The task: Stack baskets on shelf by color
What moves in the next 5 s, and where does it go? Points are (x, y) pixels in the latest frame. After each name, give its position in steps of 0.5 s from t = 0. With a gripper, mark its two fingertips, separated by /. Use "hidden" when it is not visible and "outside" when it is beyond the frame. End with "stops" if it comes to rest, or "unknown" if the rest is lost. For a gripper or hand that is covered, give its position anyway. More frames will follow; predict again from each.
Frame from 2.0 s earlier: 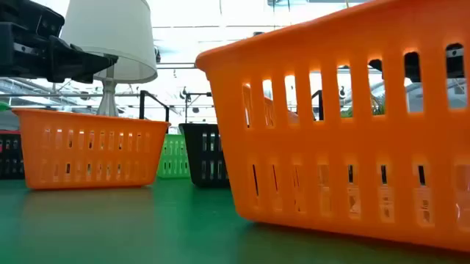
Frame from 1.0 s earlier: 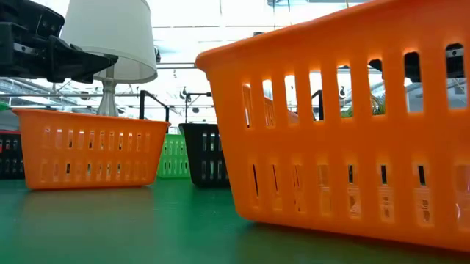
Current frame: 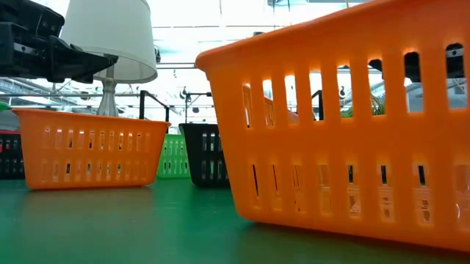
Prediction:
robot's left gripper: (110, 64)/(108, 63) (110, 64)/(108, 63) (110, 64)/(108, 63) (110, 64)/(108, 63) (110, 64)/(108, 63) (111, 61)/(109, 60) (111, 58)/(109, 58) (111, 58)/(109, 57) (111, 54)/(109, 53) outside outside
robot's right gripper: (366, 63)/(366, 63) (366, 63)/(366, 63) (366, 63)/(366, 63) (366, 63)/(366, 63) (366, 54)/(366, 54) (360, 19)/(360, 19) outside outside outside outside outside

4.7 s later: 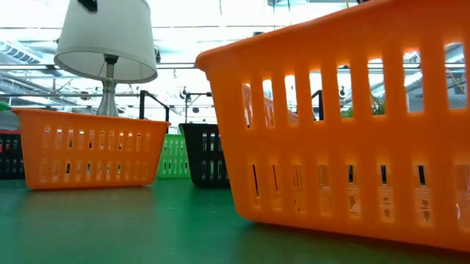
black plastic basket: (386, 157) (386, 157) (386, 157) (386, 157) (386, 157) (386, 157) (386, 157) (381, 147) (347, 100) (309, 48) (289, 32)
robot's left gripper: outside outside outside outside outside outside stops
robot's right gripper: outside outside (337, 10)/(337, 10) (370, 52)/(369, 54) (429, 79)/(409, 88) (449, 109)/(421, 113) (447, 147)/(420, 146) (429, 142)/(427, 142) (374, 67)/(373, 67) (324, 17)/(324, 17) (286, 14)/(286, 14)

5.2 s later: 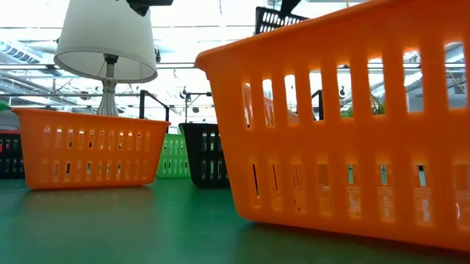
black plastic basket: (283, 33) (285, 57) (279, 78) hidden hidden hidden hidden hidden hidden hidden hidden
robot's left gripper: (173, 3)/(172, 1) (173, 3)/(172, 1) (173, 3)/(172, 1) (173, 3)/(172, 1) (173, 3)/(172, 1) (173, 3)/(172, 1) (173, 3)/(172, 1) (173, 3)/(172, 1) (173, 3)/(172, 2) (192, 20)/(191, 18) (204, 71)/(195, 69)
robot's right gripper: (281, 24)/(281, 24) (277, 49)/(277, 49) (273, 75)/(273, 75) (275, 105)/(275, 104) (280, 122)/(280, 121) (283, 126)/(283, 125) (280, 126)/(279, 126) (280, 127)/(280, 125) (276, 104)/(276, 102) (288, 53)/(286, 56) (316, 53)/(309, 58)

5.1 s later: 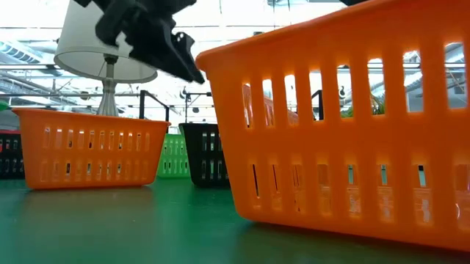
green plastic basket: (178, 156) (178, 156) (178, 156) (181, 156) (184, 156) (186, 156) (188, 156) (199, 138) (220, 81) (235, 58) (230, 111)
robot's left gripper: (204, 84)/(193, 83) (181, 121)/(169, 126) (158, 130)/(142, 137) (160, 128)/(143, 136) (158, 137)/(150, 141) (164, 135)/(157, 138) (166, 142)/(155, 148) (170, 137)/(168, 138) (193, 75)/(193, 75) (214, 47)/(214, 47) (212, 103)/(212, 103)
robot's right gripper: (320, 57)/(312, 61) (325, 65)/(316, 68) (325, 66)/(316, 68) (325, 66)/(316, 68) (326, 67)/(317, 69) (326, 67)/(317, 69) (326, 67)/(317, 69) (326, 67)/(317, 69) (326, 67)/(317, 69) (325, 65)/(317, 68) (322, 59)/(314, 62)

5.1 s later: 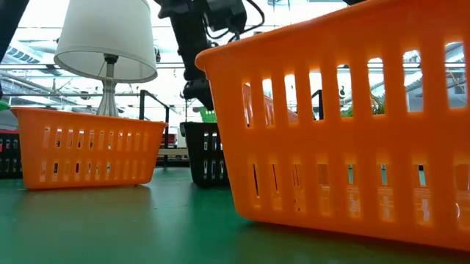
robot's left gripper: (211, 109)/(211, 110) (213, 125)/(213, 126) (216, 125)/(216, 126) (220, 126)/(220, 127) (220, 126)/(220, 127) (219, 126)/(219, 128) (218, 127)/(218, 129) (219, 122)/(219, 127) (220, 82)/(223, 87) (209, 80)/(208, 81) (212, 95)/(211, 97)
robot's right gripper: (322, 59)/(314, 62) (322, 59)/(314, 62) (322, 59)/(313, 62) (322, 59)/(313, 62) (322, 59)/(313, 62) (322, 59)/(313, 62) (322, 59)/(313, 62) (322, 59)/(313, 62) (321, 58)/(314, 63) (317, 50)/(312, 59) (329, 22)/(318, 42)

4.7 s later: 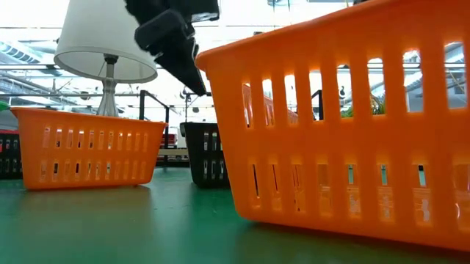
orange plastic basket: (354, 126) (354, 126) (354, 126) (354, 126) (356, 130) (339, 67) (307, 23) (276, 37) (258, 42) (248, 36) (233, 39)
robot's left gripper: (205, 94)/(204, 95) (210, 93)/(210, 95) (203, 84)/(199, 85) (195, 78)/(188, 78) (196, 78)/(188, 78) (193, 70)/(183, 71) outside outside outside (219, 30)/(203, 32) (203, 40)/(202, 40)
robot's right gripper: (325, 41)/(317, 53) (335, 0)/(320, 28) outside outside outside outside/(467, 38) outside (326, 24)/(324, 24) (300, 31)/(299, 31) (294, 23)/(293, 23) (286, 14)/(281, 14)

